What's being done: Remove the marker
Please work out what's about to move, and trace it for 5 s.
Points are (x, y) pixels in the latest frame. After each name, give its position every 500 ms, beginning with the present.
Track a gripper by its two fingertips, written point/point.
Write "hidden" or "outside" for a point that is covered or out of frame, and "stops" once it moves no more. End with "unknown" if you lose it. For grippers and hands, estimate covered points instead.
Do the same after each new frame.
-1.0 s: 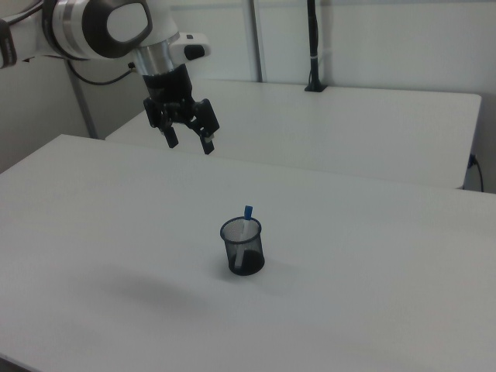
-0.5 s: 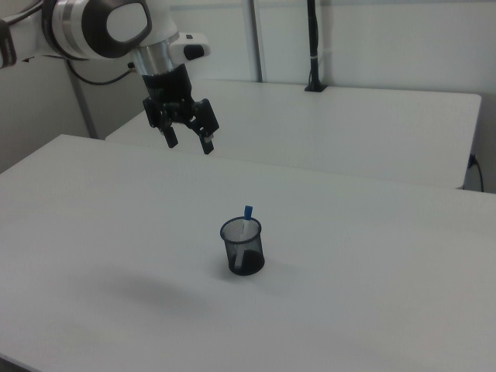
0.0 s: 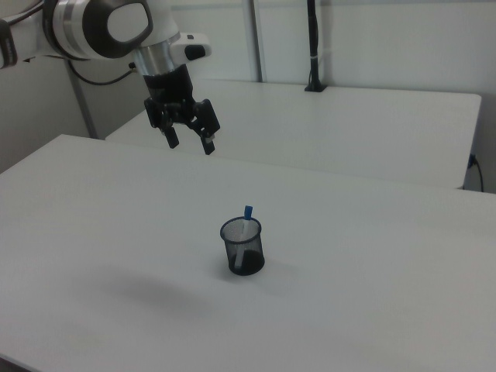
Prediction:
blue and white marker: (243, 237) (243, 237) (243, 237) (244, 238) (245, 238) (234, 235) (212, 226) (189, 218) (167, 225) (161, 231) (163, 232)
gripper: (210, 152)/(178, 147) (239, 178)/(202, 176) (262, 202)/(227, 200) (268, 215)/(236, 212) (258, 217)/(242, 215) (253, 212)/(247, 212) (241, 171)/(234, 171) (203, 175)/(196, 173) (175, 209)/(170, 207) (178, 218)/(173, 216) (179, 221)/(174, 218)

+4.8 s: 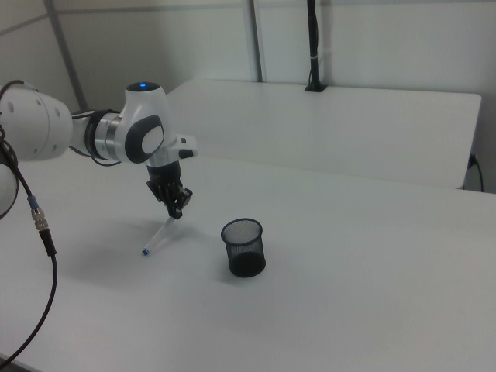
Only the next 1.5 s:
gripper: (179, 217)/(174, 215) (182, 223)/(165, 216) (179, 196)/(153, 186) (179, 161)/(154, 150)

